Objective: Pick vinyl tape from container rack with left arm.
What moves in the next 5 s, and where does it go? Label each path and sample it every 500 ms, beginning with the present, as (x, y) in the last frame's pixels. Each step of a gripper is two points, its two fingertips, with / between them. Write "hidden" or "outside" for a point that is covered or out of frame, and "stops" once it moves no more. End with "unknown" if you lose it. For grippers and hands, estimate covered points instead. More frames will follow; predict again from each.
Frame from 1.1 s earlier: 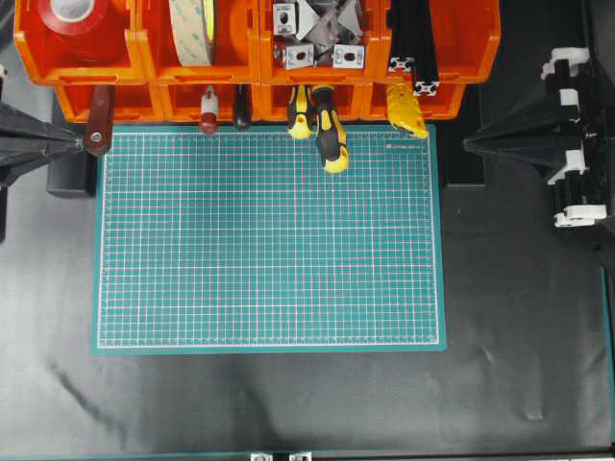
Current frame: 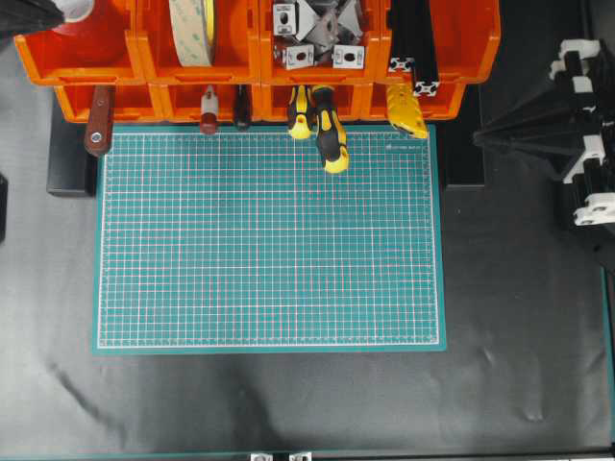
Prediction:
red vinyl tape roll: (73, 7) (73, 7) (73, 7) (75, 7) (77, 2) (138, 97) (211, 214) (246, 259) hidden hidden (250, 263)
robot's left gripper: (68, 16)/(69, 28) outside/(78, 62) outside/(87, 76) (89, 8)/(90, 71) (84, 12)/(84, 36) (116, 107)/(110, 136) (222, 264)/(216, 285) (250, 274)/(245, 292) (260, 263)/(252, 294) (263, 245)/(248, 306) (193, 238)/(174, 309)
robot's right gripper: (482, 138)/(480, 126) (477, 143)/(475, 131) (477, 149)/(475, 137) (476, 151)/(474, 139) (479, 151)/(477, 139) (482, 150)/(480, 138) (494, 145)/(492, 133) stops

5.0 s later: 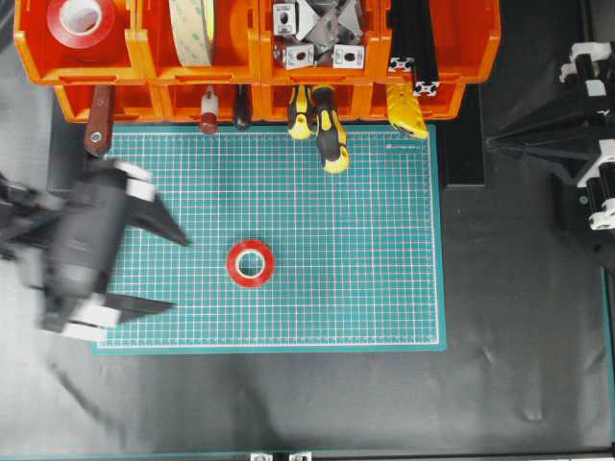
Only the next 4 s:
robot's left gripper: (194, 238)/(176, 309) (70, 195)/(43, 269) (1, 136)/outside (6, 137)/outside (7, 137)/outside (11, 139)/outside (17, 144)/outside stops
robot's right gripper: (497, 144)/(495, 132) (493, 150)/(491, 138) (498, 149)/(496, 138) (498, 150)/(496, 138) (496, 153)/(494, 141) (498, 153)/(496, 141) (499, 153)/(497, 141) (500, 162)/(498, 149) (506, 164)/(504, 151)

